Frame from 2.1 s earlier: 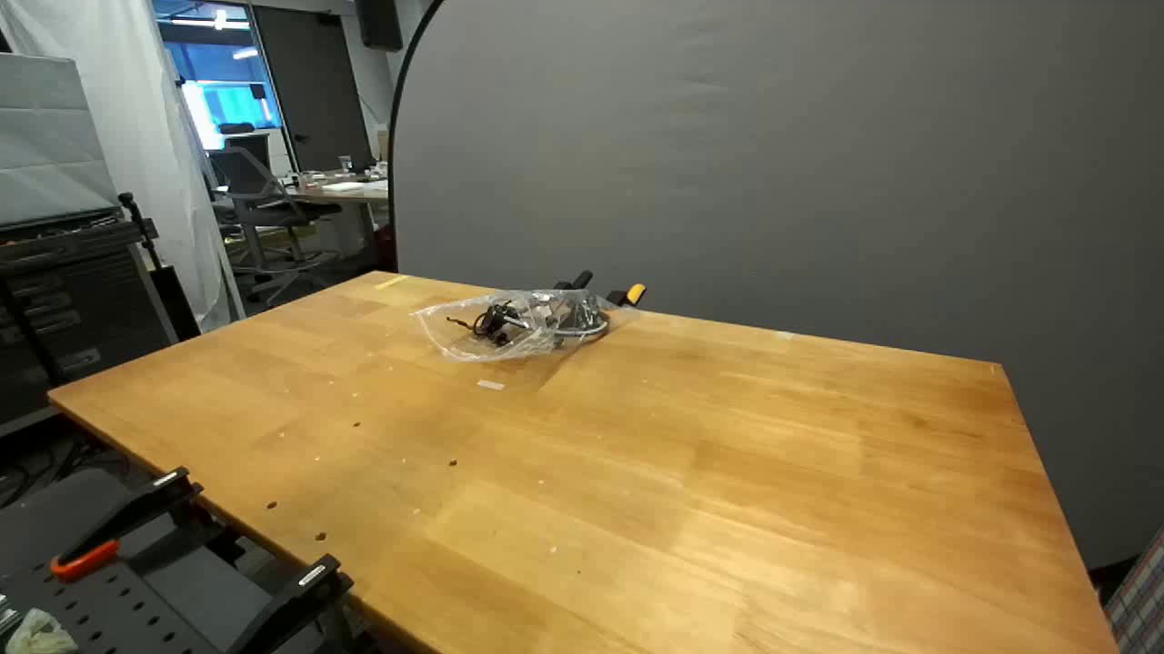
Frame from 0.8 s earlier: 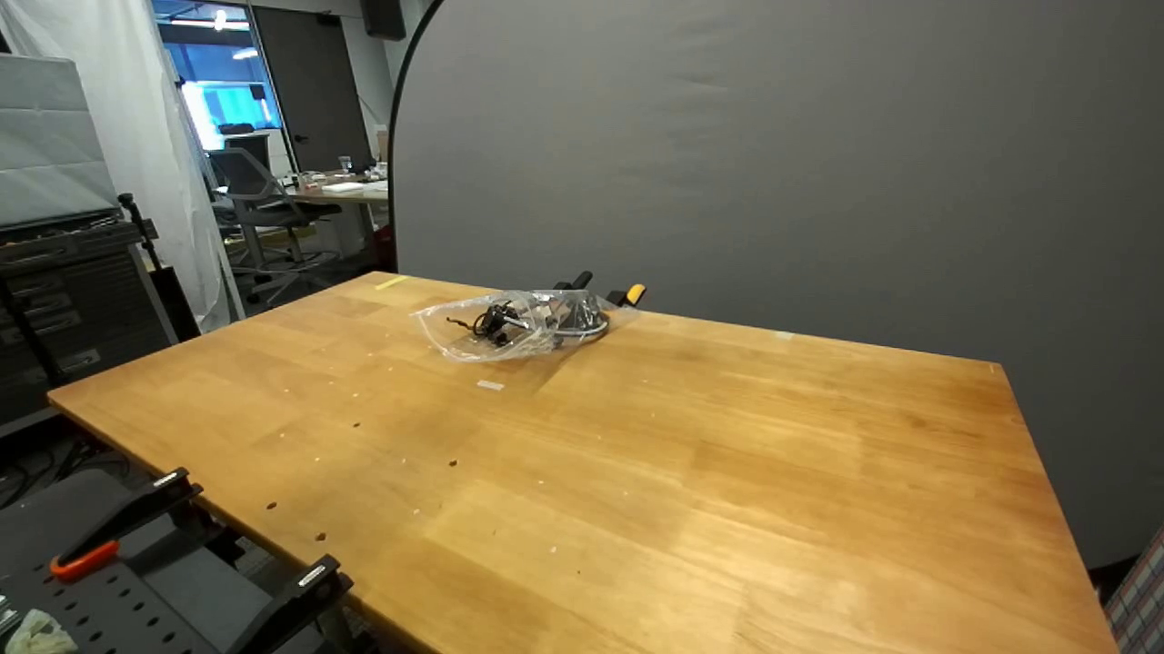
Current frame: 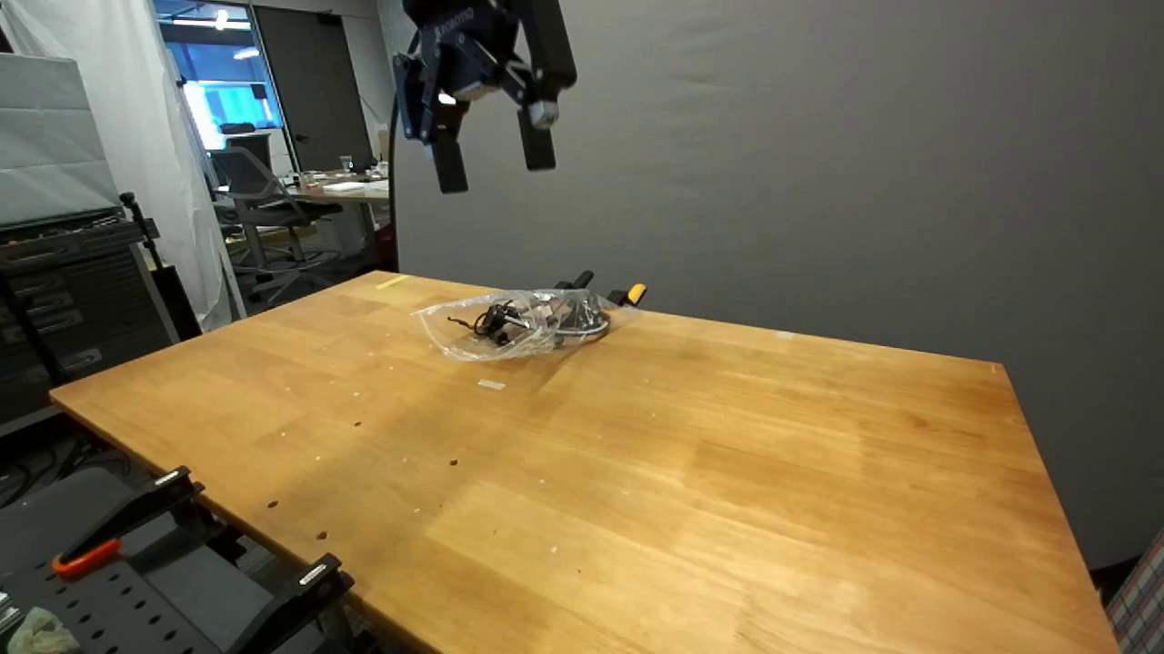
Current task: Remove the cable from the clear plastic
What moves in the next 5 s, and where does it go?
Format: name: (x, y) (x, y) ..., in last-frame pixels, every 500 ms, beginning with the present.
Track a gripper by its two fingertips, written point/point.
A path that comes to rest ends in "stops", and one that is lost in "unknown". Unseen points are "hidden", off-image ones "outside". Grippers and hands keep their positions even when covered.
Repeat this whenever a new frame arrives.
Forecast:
gripper: (545, 170)/(462, 194) (530, 273)/(463, 282) (517, 306)/(457, 312) (508, 329)/(450, 333) (481, 340)/(428, 335) (480, 340)/(431, 333) (507, 341)/(456, 338) (517, 333)/(465, 341) (518, 328)/(467, 342) (532, 321)/(481, 336) (546, 323)/(497, 337)

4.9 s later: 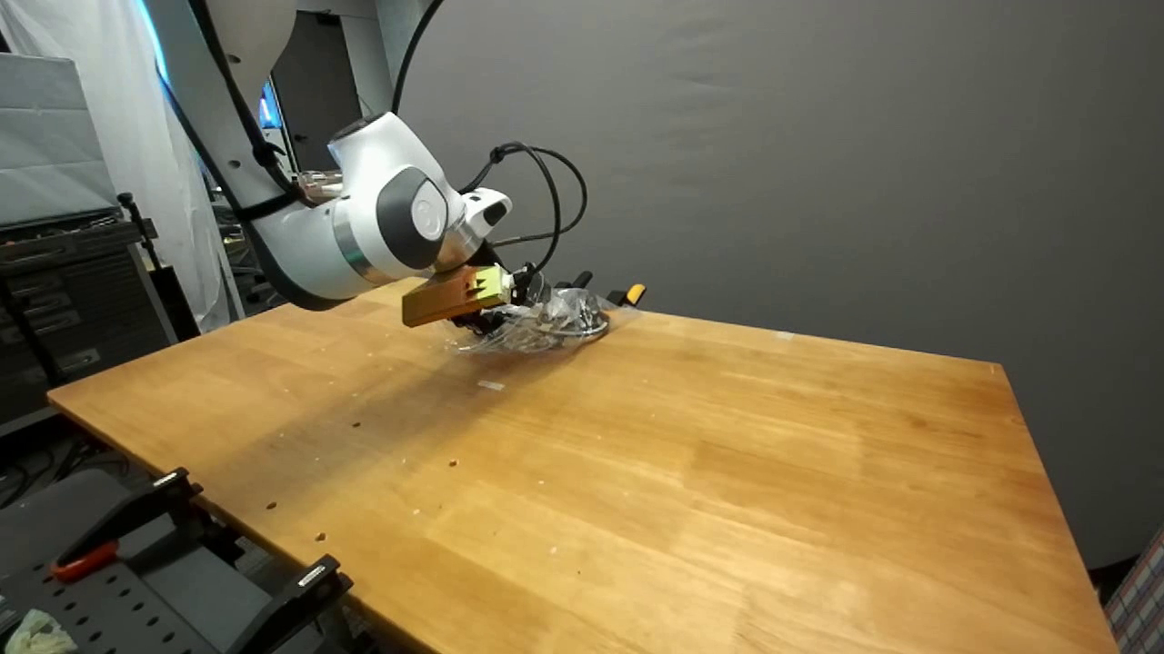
black cable harness: (535, 322) (537, 321) (538, 320) (543, 318) (540, 319) (536, 321) (531, 323) (504, 310) (482, 305) (444, 263) (329, 201)
gripper: (544, 322)/(494, 336) (548, 322)/(499, 335) (545, 322)/(504, 333) (541, 321)/(529, 325) (545, 330)/(538, 333) (544, 337)/(538, 339) (517, 309)/(510, 310) (503, 269)/(496, 269) (478, 212)/(470, 211) (422, 138)/(416, 137) (307, 44)/(301, 44)

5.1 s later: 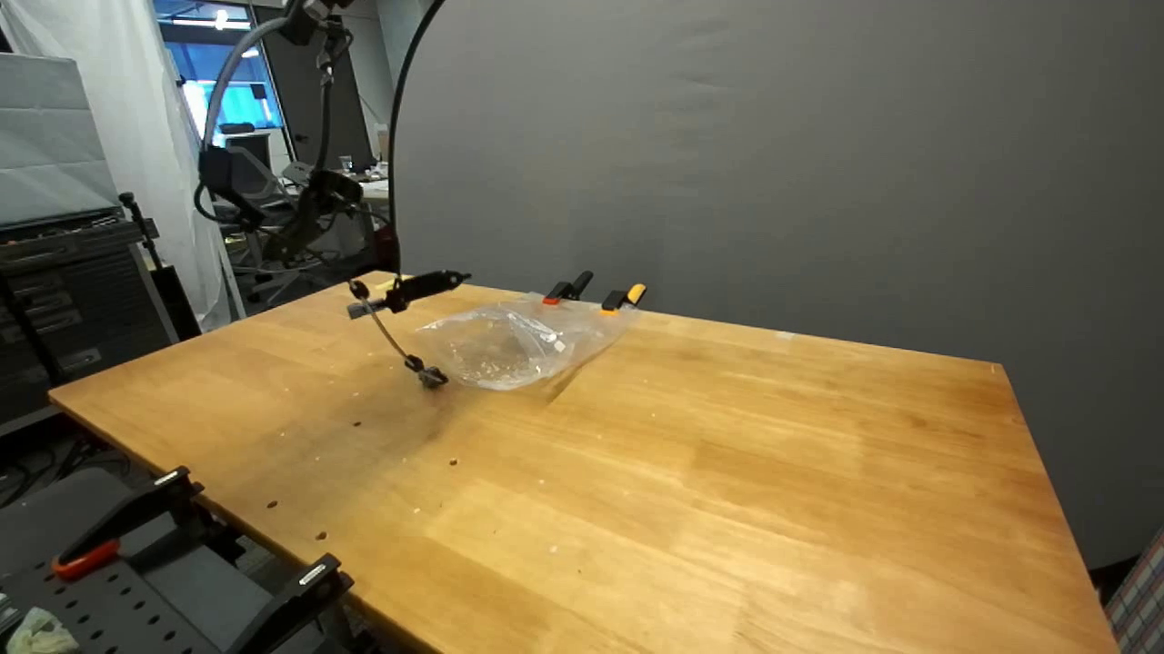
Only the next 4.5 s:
black cable harness: (313, 193) (253, 217) (296, 262) (384, 300) (407, 344) (416, 380) (452, 400) (484, 403) stops
gripper: (293, 38)/(287, 38) (210, 62)/(204, 60) (287, 134)/(282, 130) (390, 191)/(385, 185) (437, 246)/(433, 239) (464, 304)/(458, 297) (541, 371)/(519, 350) (643, 342)/(591, 305) (652, 228)/(600, 208) (641, 151)/(589, 162)

